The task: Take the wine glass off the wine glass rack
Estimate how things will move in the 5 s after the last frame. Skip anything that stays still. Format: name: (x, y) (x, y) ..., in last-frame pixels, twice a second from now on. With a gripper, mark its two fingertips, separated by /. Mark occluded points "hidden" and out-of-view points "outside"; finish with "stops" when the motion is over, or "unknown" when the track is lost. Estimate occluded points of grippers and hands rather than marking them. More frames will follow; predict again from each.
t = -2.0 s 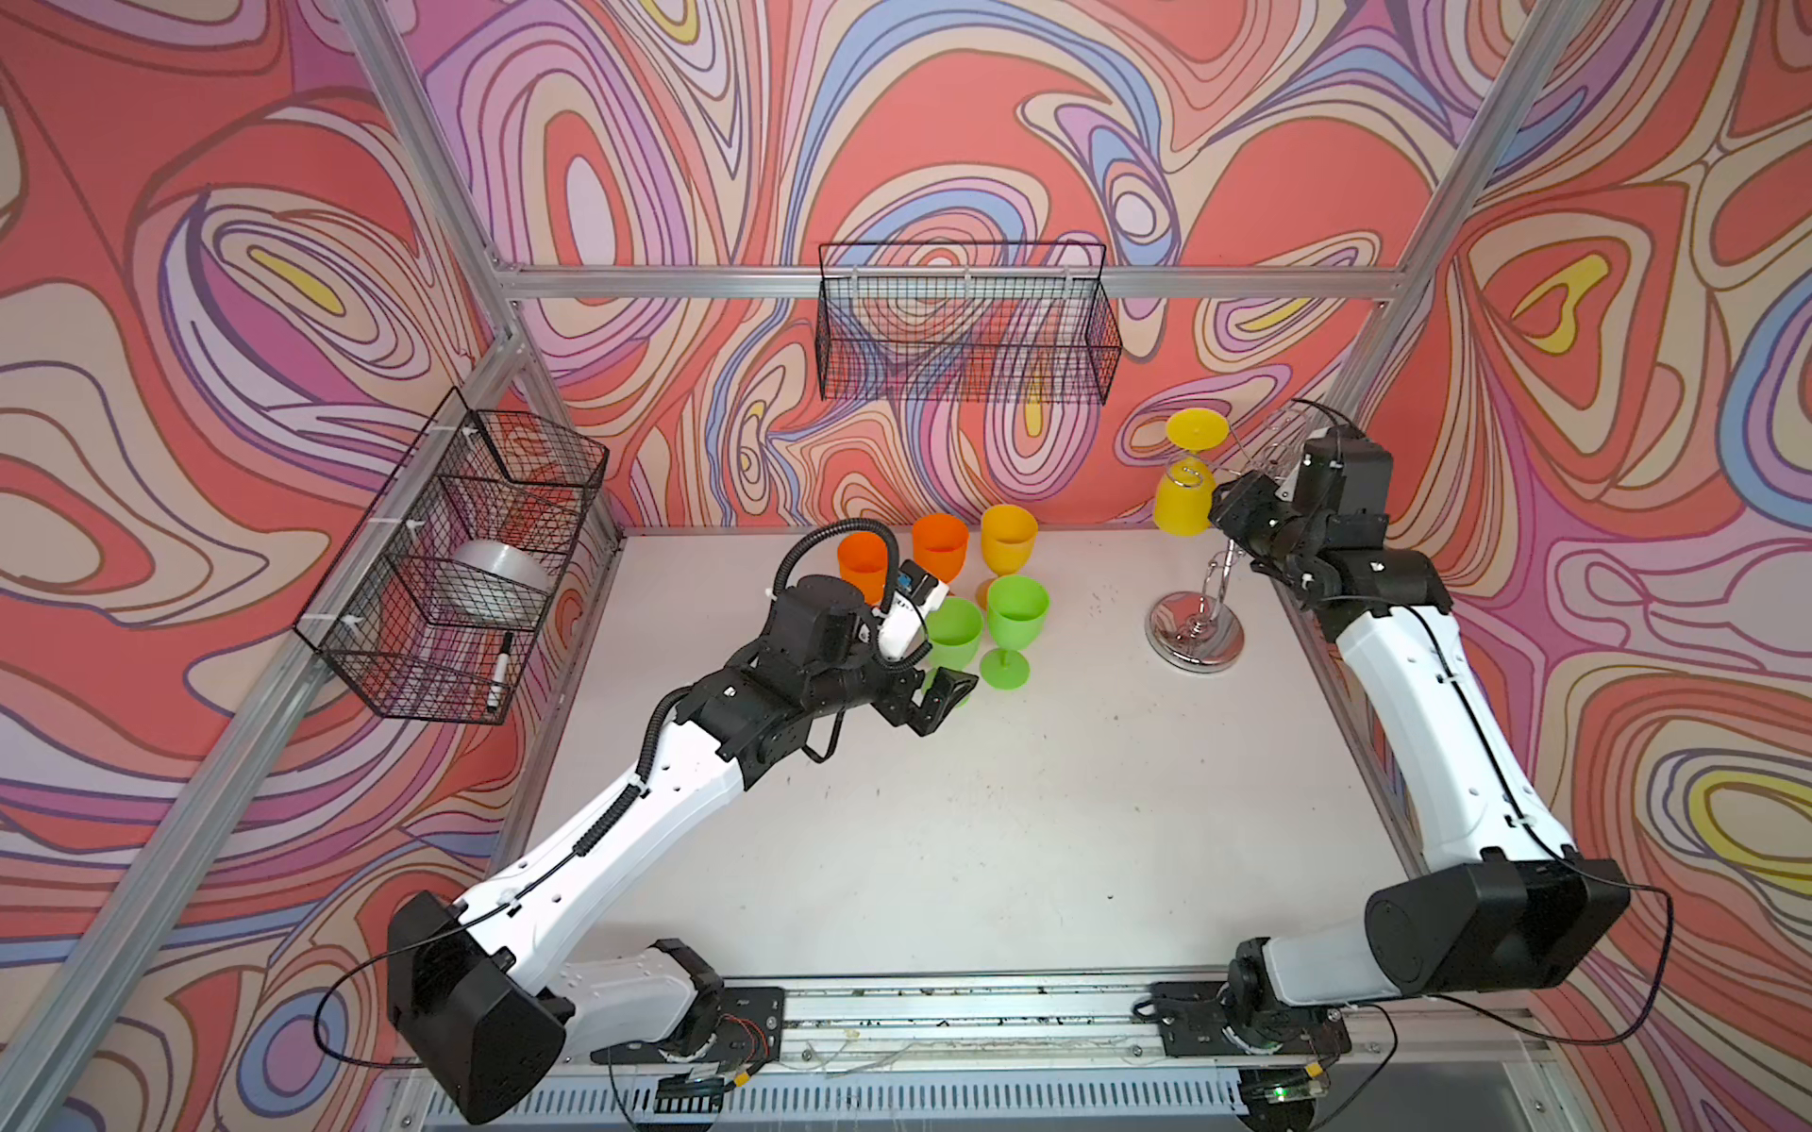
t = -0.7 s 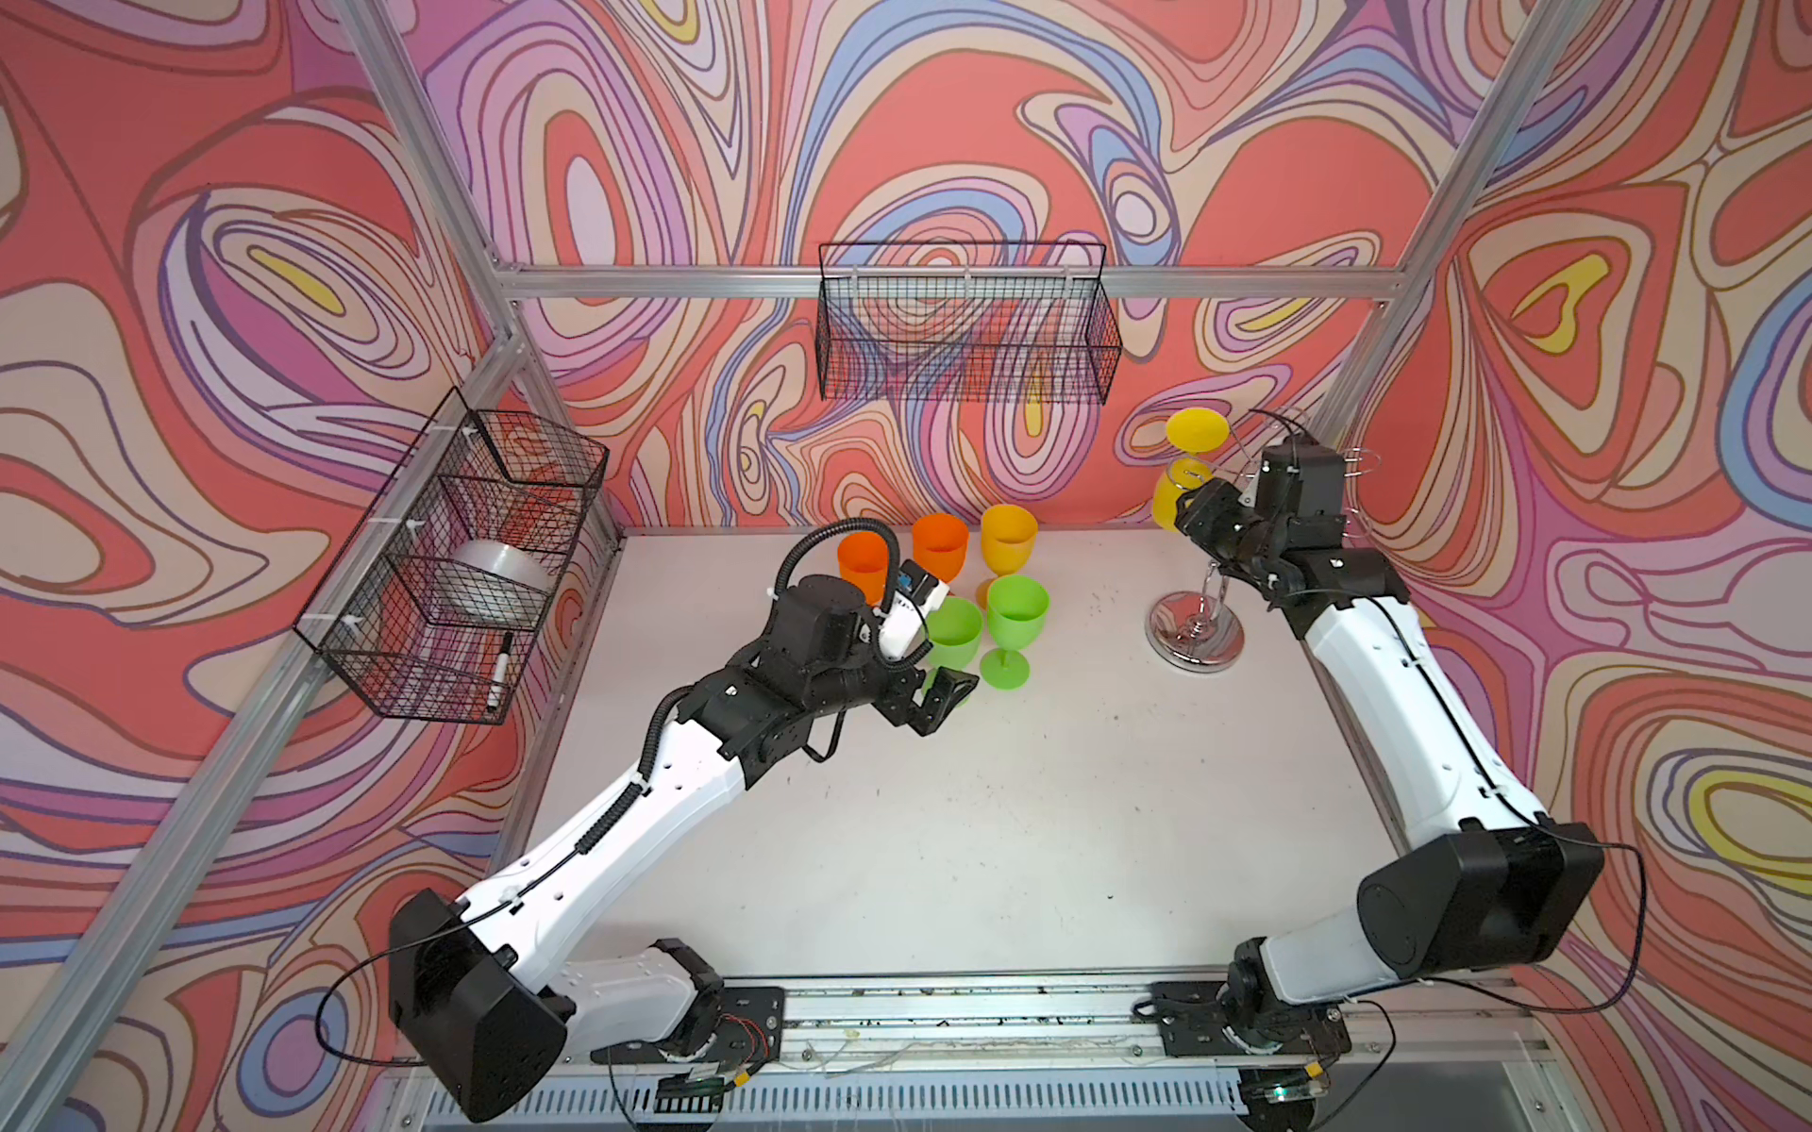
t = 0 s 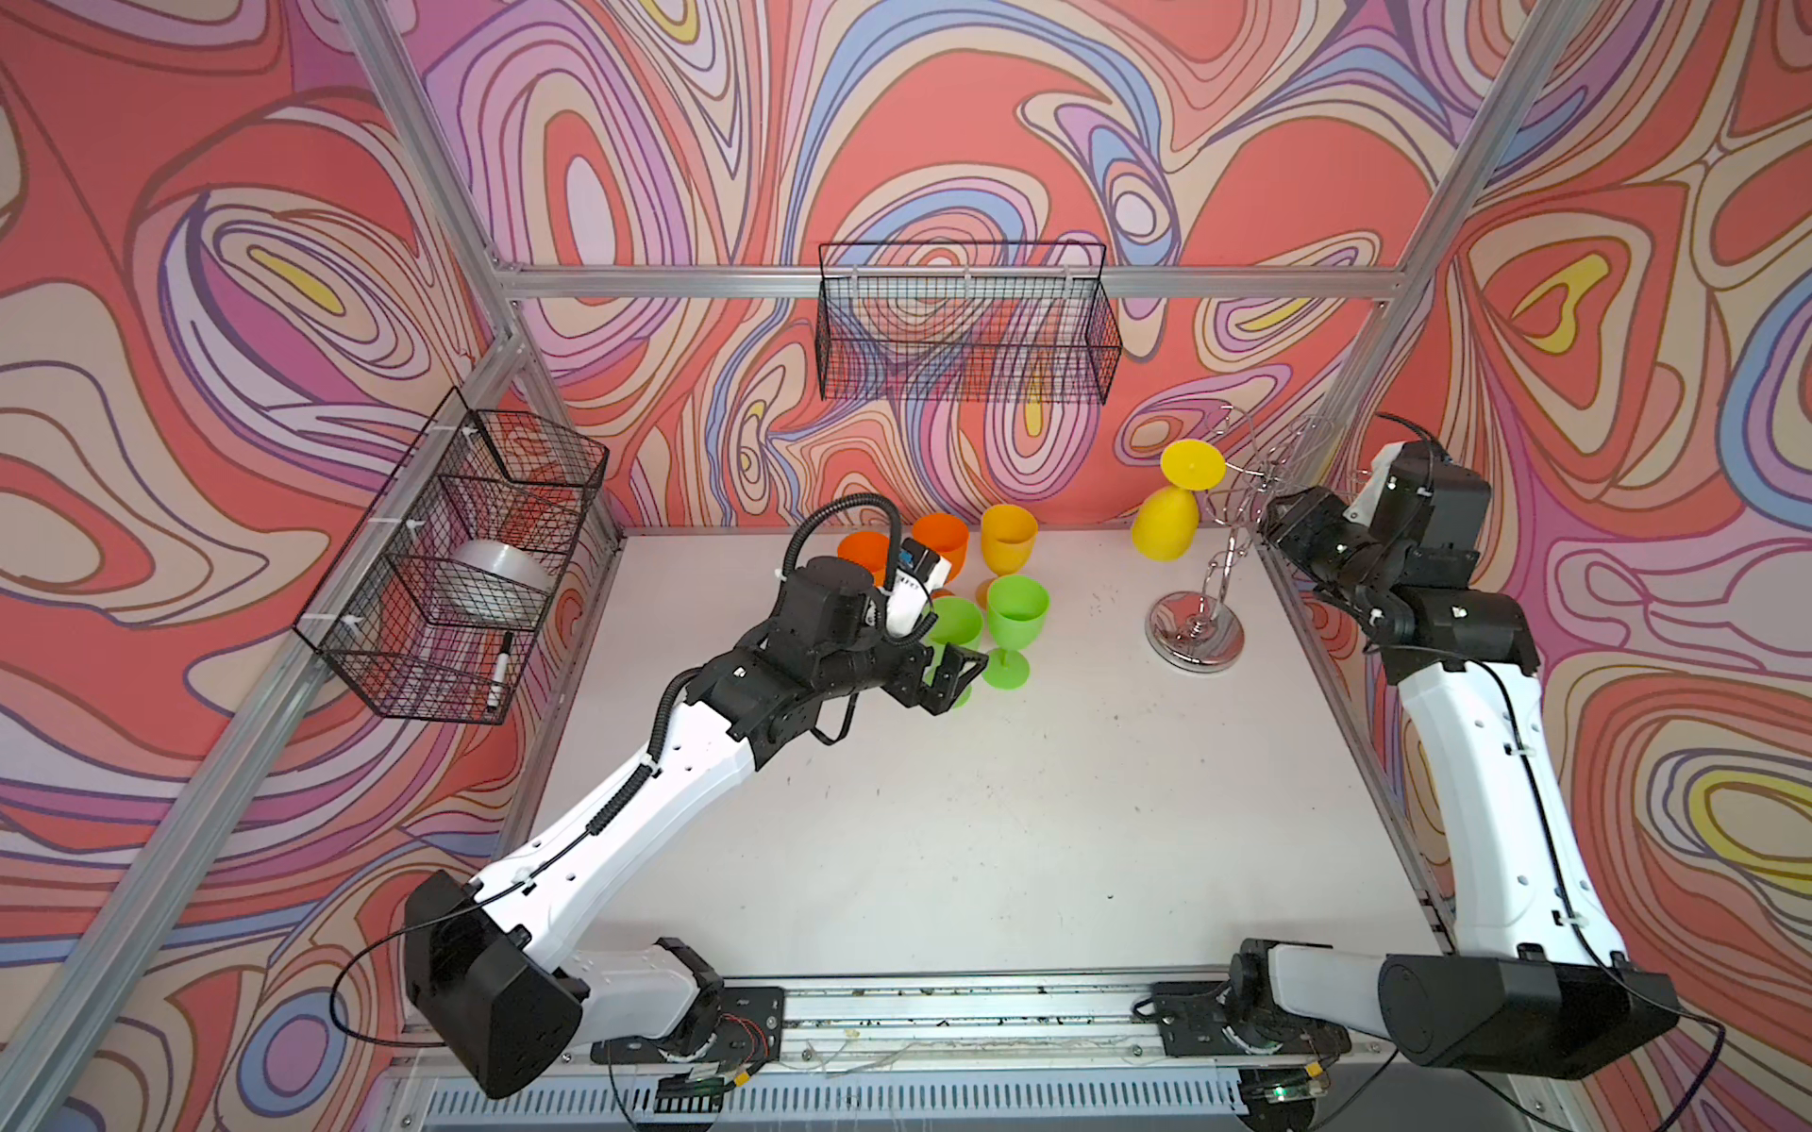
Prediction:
robot's left gripper: (923, 620)/(984, 660) (1062, 561)/(1114, 558) (1140, 538)/(1165, 515) (1160, 483)/(1176, 463) (1156, 500)/(1171, 480) (1084, 522)/(1105, 508) (1052, 555)/(1082, 562) (1022, 596)/(1057, 613) (1011, 613)/(1047, 630) stops
robot's right gripper: (1274, 503)/(1300, 526) (1254, 494)/(1277, 516) (1264, 526)/(1287, 547) (1255, 525)/(1276, 546) (1256, 520)/(1275, 539) (1228, 461)/(1247, 481) (1219, 446)/(1237, 469) (1213, 449)/(1234, 471) (1201, 449)/(1222, 470) (1185, 442)/(1200, 460) (1187, 454)/(1189, 457)

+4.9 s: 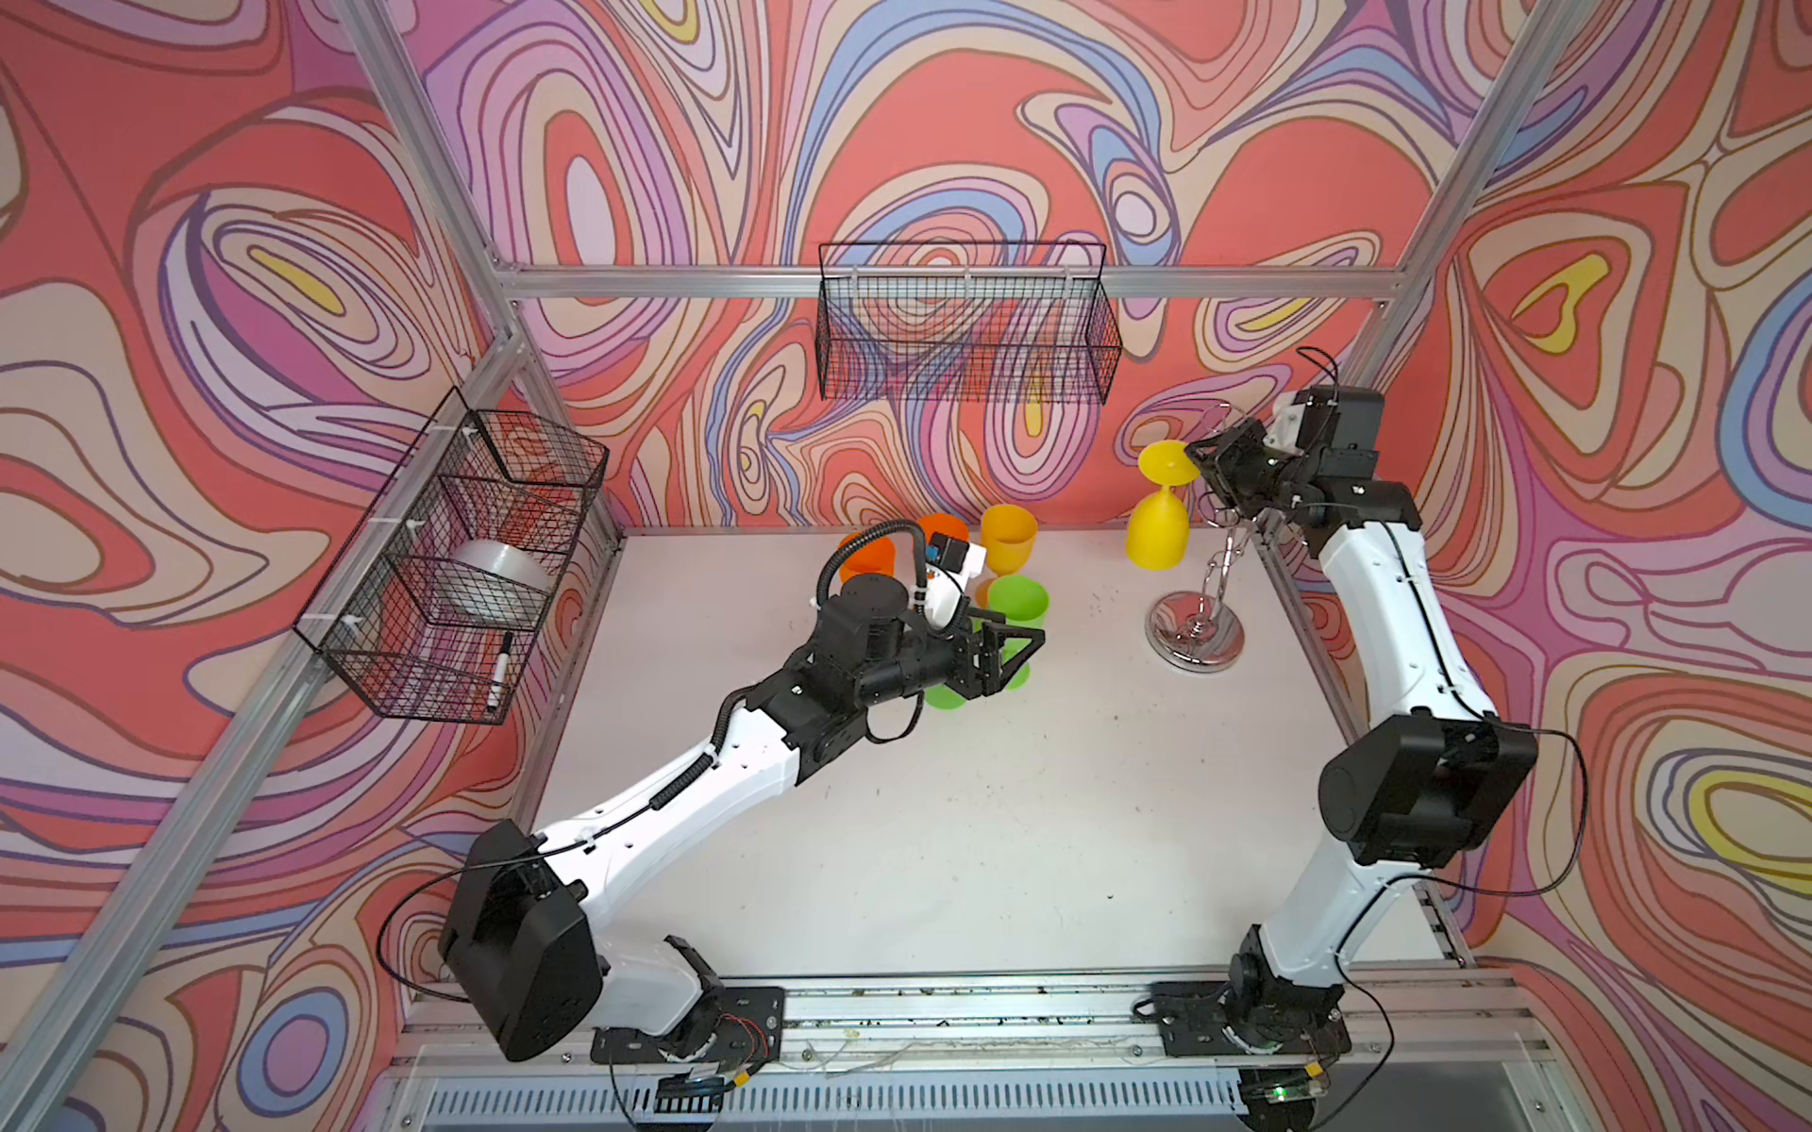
yellow wine glass: (1161, 507) (1167, 507) (1172, 496) (1178, 481) (1174, 473) (1181, 467) (1193, 467) (1200, 478) (1211, 478) (1177, 488) (1109, 509)
robot's left gripper: (1007, 620)/(1042, 638) (1005, 624)/(1041, 641) (1003, 622)/(1038, 639) (1002, 622)/(1038, 639) (1002, 622)/(1038, 640) (1000, 621)/(1037, 639) (998, 621)/(1037, 640) (995, 622)/(1034, 641) (995, 622)/(1033, 640) (990, 624)/(1030, 641) (945, 621)/(989, 621)
robot's right gripper: (1188, 448)/(1193, 458) (1189, 455)/(1189, 455) (1198, 445)/(1198, 445) (1207, 432)/(1207, 432) (1196, 414)/(1196, 414) (1200, 415)/(1200, 415) (1208, 412)/(1208, 412) (1217, 430)/(1217, 430) (1232, 429)/(1232, 429) (1188, 451)/(1188, 451) (1105, 469)/(1105, 469)

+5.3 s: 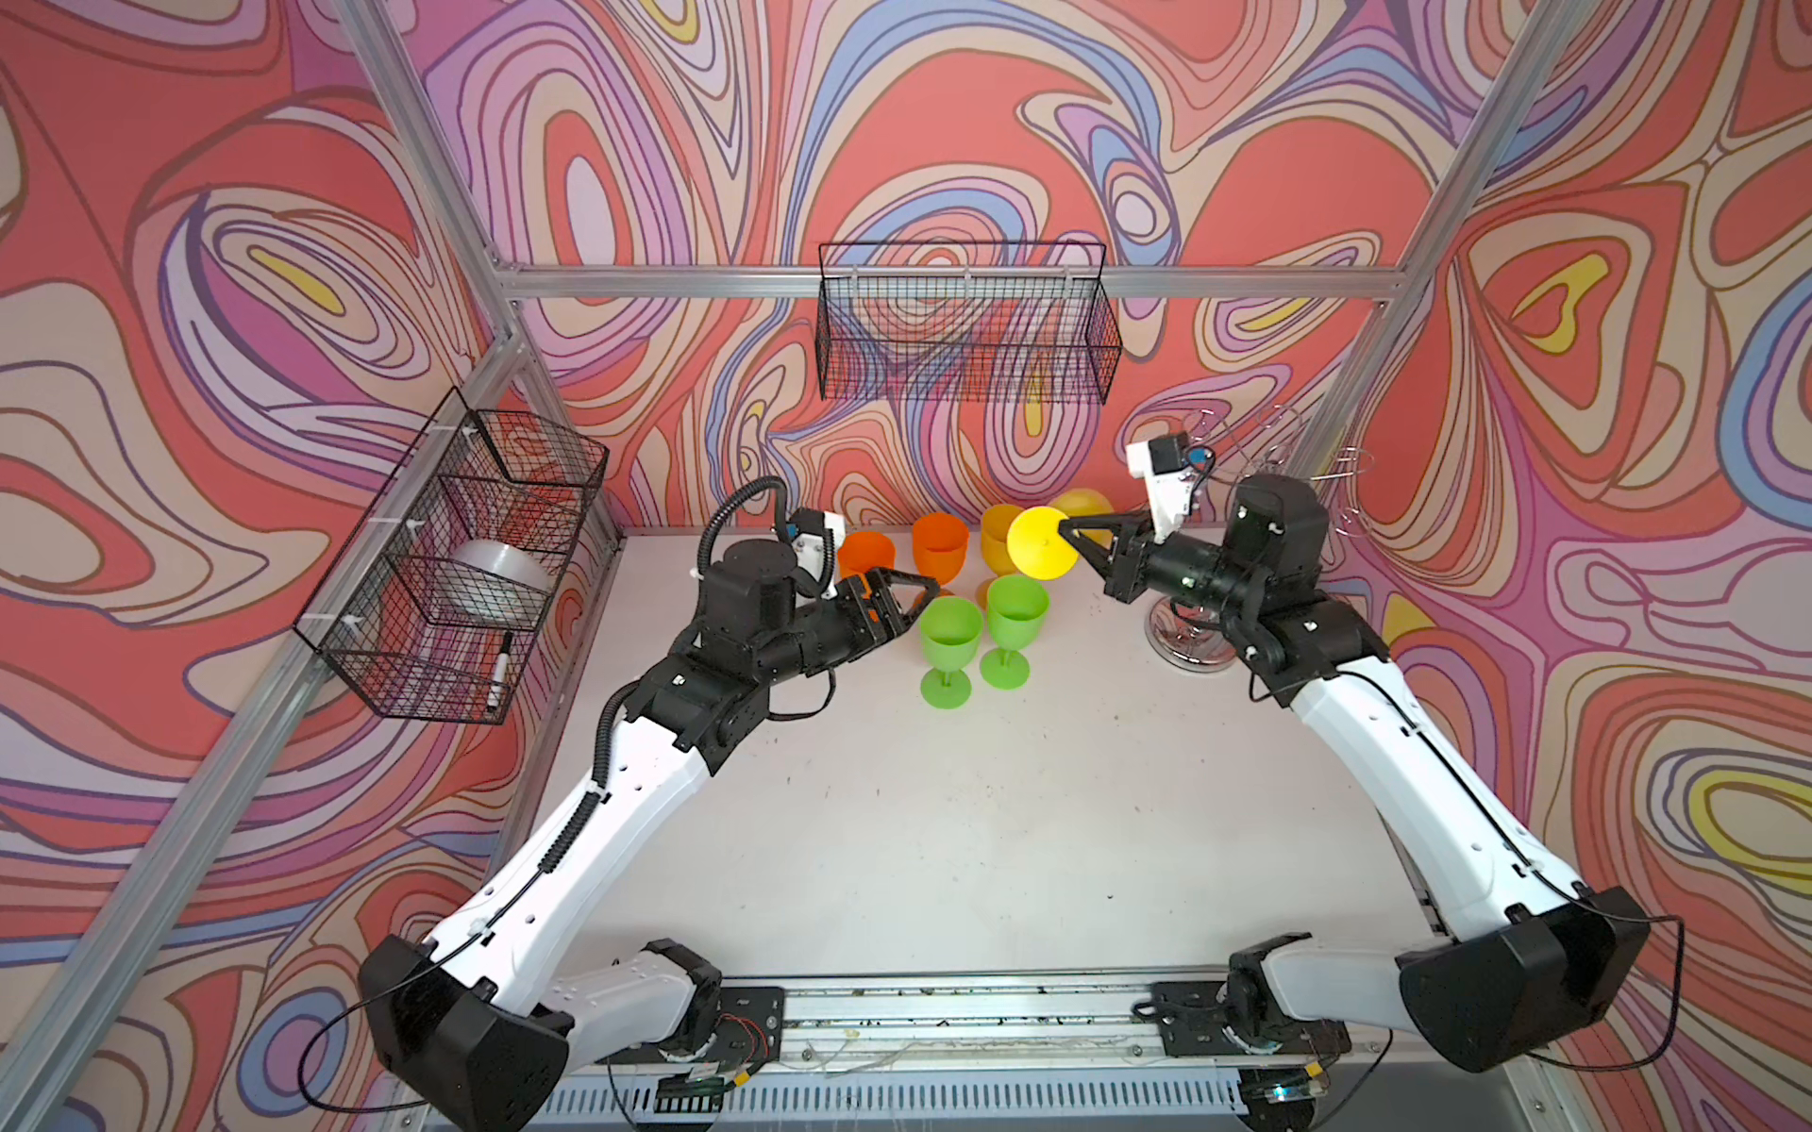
yellow wine glass: (1062, 529) (1018, 551) (975, 573) (942, 587) (925, 591) (909, 601) (898, 625) (886, 627) (880, 636) (869, 659) (876, 670)
robot's left gripper: (902, 608)/(935, 587) (884, 634)/(905, 598) (876, 653)/(890, 614) (890, 679)/(898, 648) (901, 654)/(901, 651) (864, 681)/(864, 679) (853, 689)/(854, 687) (844, 678)/(845, 676) (840, 682)/(840, 681) (781, 733)/(799, 681) (755, 767)/(787, 706)
robot's right gripper: (1058, 528)/(1058, 528) (977, 646)/(977, 646) (935, 663)/(935, 663) (912, 667)/(912, 667) (909, 667)/(909, 667) (940, 603)/(972, 561) (916, 583)/(942, 556) (891, 616)/(905, 599) (879, 618)/(879, 618) (855, 650)/(855, 650) (849, 659)/(849, 659)

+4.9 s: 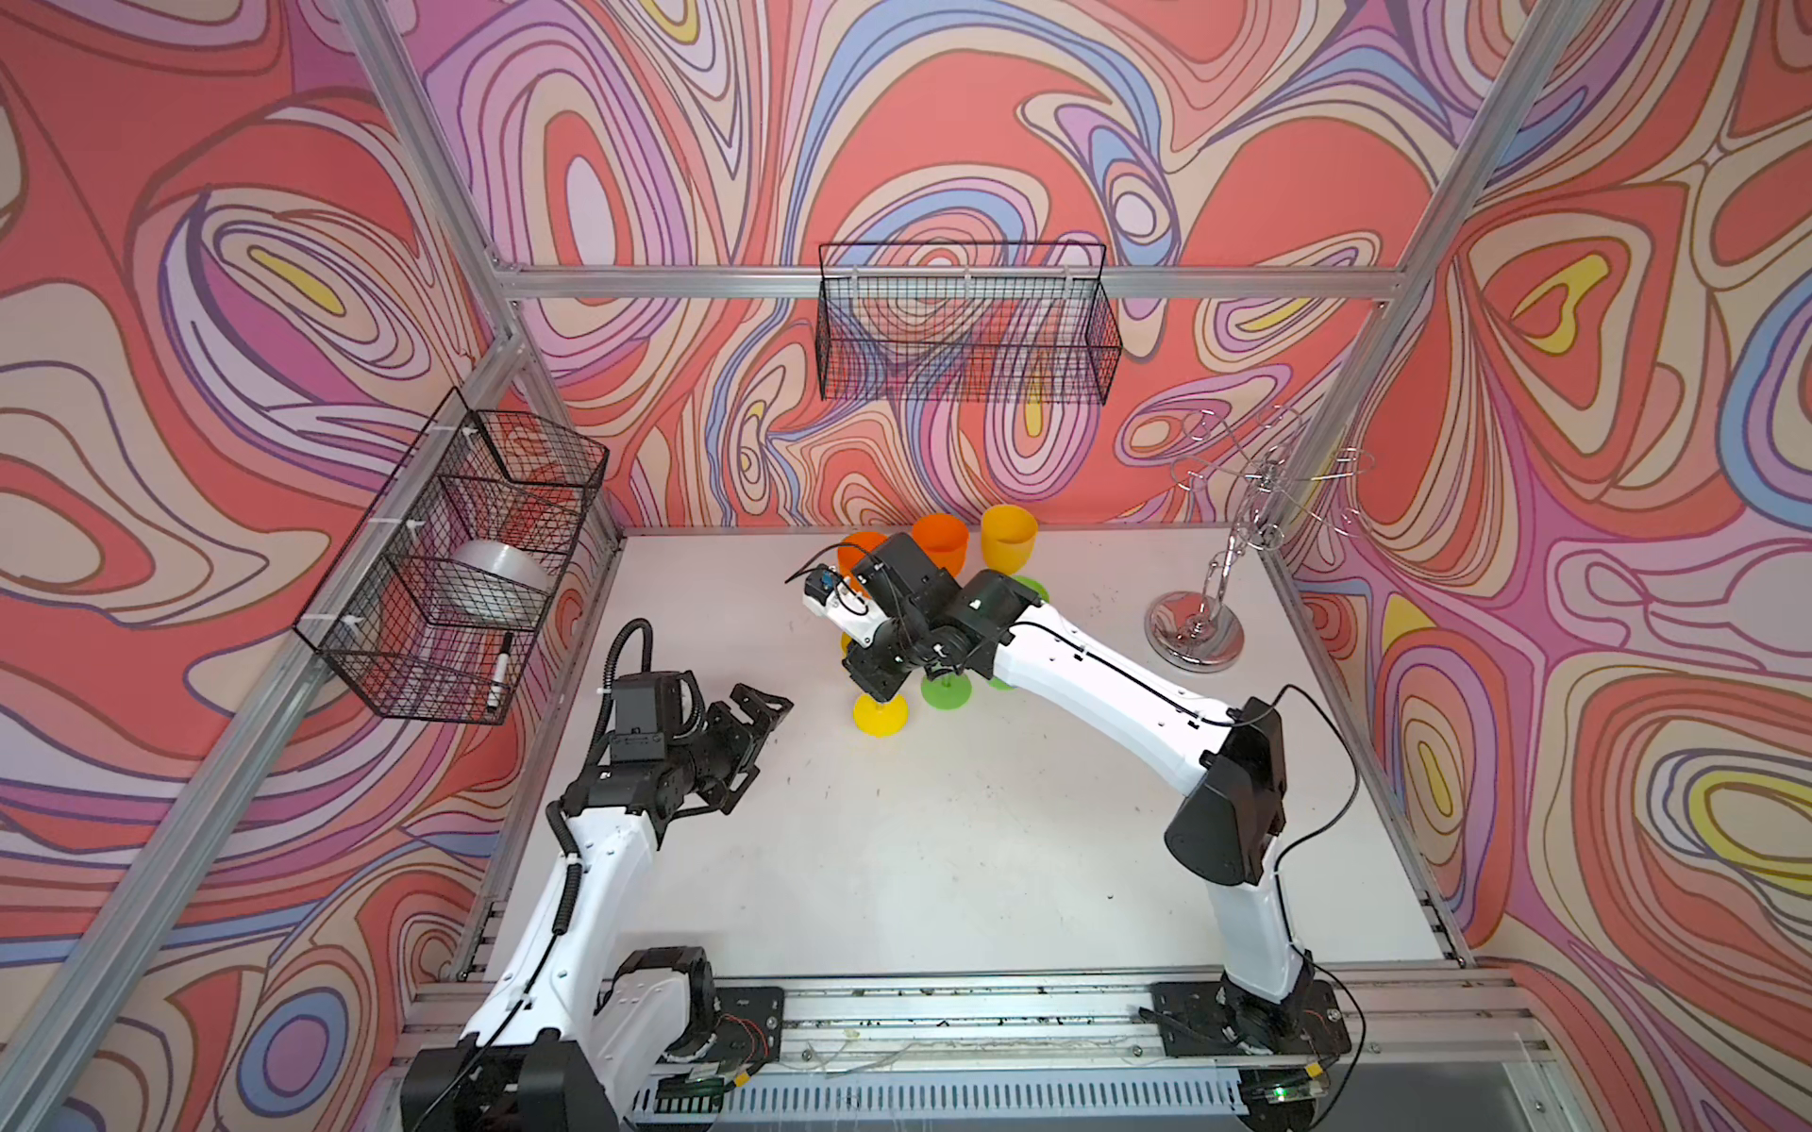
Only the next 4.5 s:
robot's left gripper: (756, 767)/(787, 706) (755, 765)/(787, 704) (748, 751)/(782, 691) (704, 702)/(754, 651) (658, 685)/(721, 639) (651, 678)/(723, 650) (658, 705)/(726, 683) (660, 690)/(728, 672) (685, 704)/(754, 695) (683, 693)/(752, 684)
robot's right gripper: (850, 663)/(850, 663) (837, 656)/(837, 656) (824, 671)/(849, 639) (927, 624)/(981, 577) (1091, 636)/(1159, 625) (1172, 648)/(1237, 661) (1180, 656)/(1240, 670) (1170, 665)/(1228, 678) (1164, 654)/(1226, 666) (1157, 649)/(1219, 659)

